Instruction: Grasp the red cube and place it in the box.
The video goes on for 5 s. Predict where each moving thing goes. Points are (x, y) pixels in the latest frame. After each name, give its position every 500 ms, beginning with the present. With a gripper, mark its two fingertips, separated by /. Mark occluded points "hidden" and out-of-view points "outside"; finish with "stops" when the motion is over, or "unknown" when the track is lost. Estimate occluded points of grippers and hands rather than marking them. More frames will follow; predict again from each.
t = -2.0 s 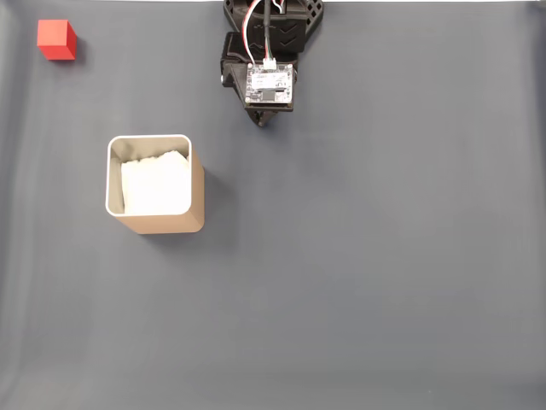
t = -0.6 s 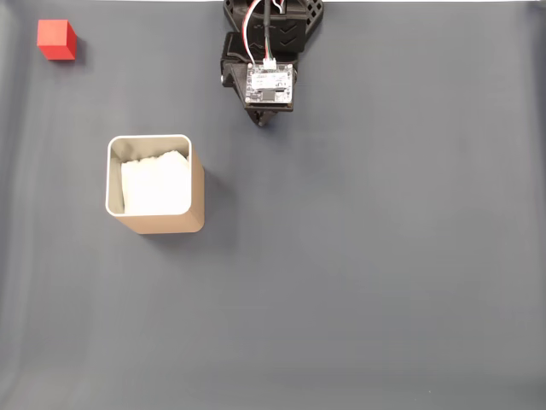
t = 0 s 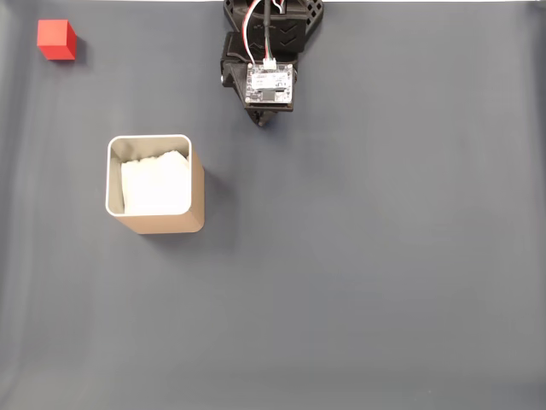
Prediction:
black robot gripper: (258, 125)/(263, 126) (258, 125)/(263, 126) (259, 125)/(263, 125) (259, 129)/(264, 129) (258, 141)/(263, 141) (256, 152)/(262, 153) (210, 140)/(216, 141) (135, 113)/(140, 115) (61, 85)/(64, 88) (59, 62)/(60, 67) (51, 43)/(51, 66)

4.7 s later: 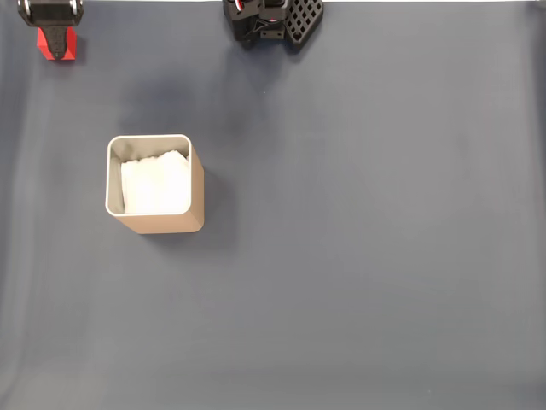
black robot gripper: (58, 53)/(59, 58) (47, 36)/(45, 71) (39, 22)/(35, 80) (46, 17)/(40, 74) (47, 15)/(39, 71) (49, 13)/(39, 69) (52, 15)/(39, 70) (61, 23)/(50, 76) (67, 26)/(58, 79) (63, 28)/(56, 68) (60, 29)/(54, 60)

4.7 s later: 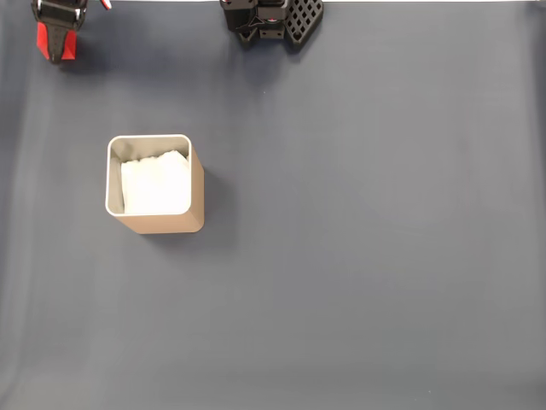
red cube: (56, 39) (55, 37) (55, 35) (68, 38) (65, 50) (76, 91) (105, 126) (136, 147) (136, 160) stops
black robot gripper: (61, 29)/(55, 63) (60, 28)/(54, 59) (58, 27)/(52, 54) (67, 29)/(69, 58) (62, 41)/(72, 72) (67, 85)/(90, 114) (91, 125)/(127, 148) (118, 147)/(160, 166) (117, 160)/(160, 179) (112, 158)/(154, 178) (112, 155)/(159, 178)

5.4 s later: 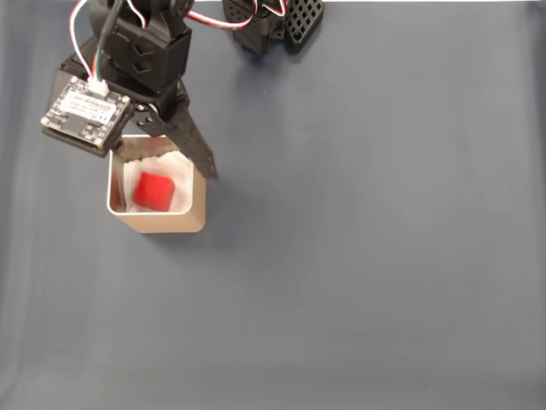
black robot gripper: (116, 152)/(215, 179) (120, 151)/(236, 174) (111, 154)/(185, 183) (129, 162)/(156, 176) (191, 161)/(199, 164) (234, 150)/(241, 152) (245, 140)/(252, 142) (252, 132)/(257, 133) (259, 126)/(264, 126) (266, 126)/(270, 126) (266, 126)/(270, 126)

